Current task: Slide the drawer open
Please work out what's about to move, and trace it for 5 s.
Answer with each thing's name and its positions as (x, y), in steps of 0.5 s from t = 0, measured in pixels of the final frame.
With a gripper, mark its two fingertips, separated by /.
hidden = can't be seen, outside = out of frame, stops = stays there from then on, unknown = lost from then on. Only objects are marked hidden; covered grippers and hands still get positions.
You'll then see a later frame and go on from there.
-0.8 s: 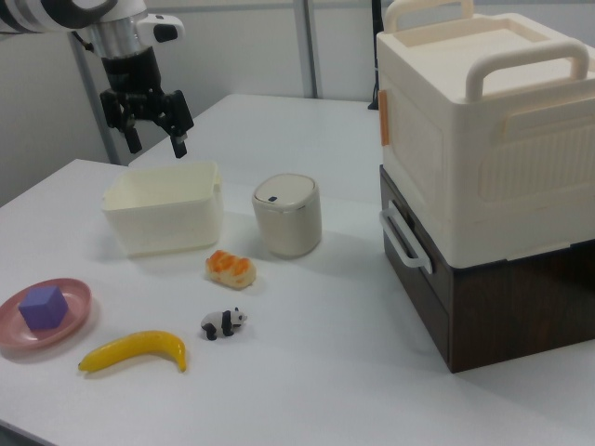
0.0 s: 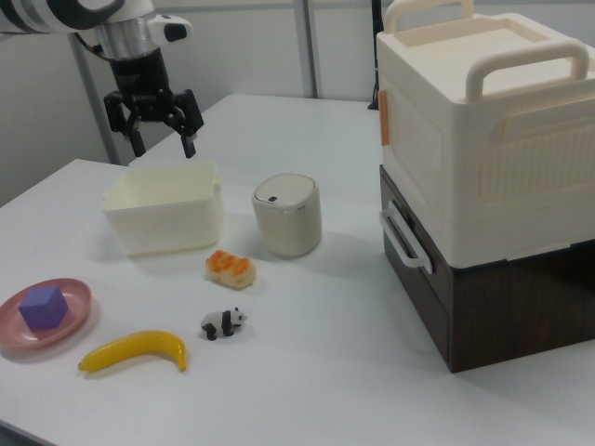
dark wooden drawer with white handle: (416, 241) (416, 241) (416, 241) (416, 241) (416, 241) (416, 241) (416, 241) (416, 241) (416, 241) (412, 243) (402, 249)
gripper: (190, 156)/(144, 155) (233, 169)/(181, 177) (300, 188)/(252, 201) (358, 202)/(318, 223) (387, 211)/(357, 231) (390, 227)/(366, 243) (403, 234)/(381, 249) (400, 236)/(388, 245) (397, 238)/(392, 242) (392, 239)/(387, 243) (364, 244)/(358, 248)

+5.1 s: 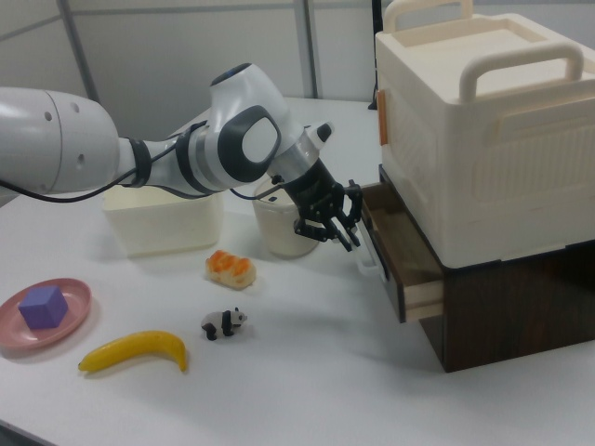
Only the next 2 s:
dark wooden drawer with white handle: (399, 251) (383, 253) stops
gripper: (358, 244)/(352, 248) (330, 246)/(324, 249) (303, 224)/(270, 238) (234, 197)/(192, 205) (194, 177)/(154, 171)

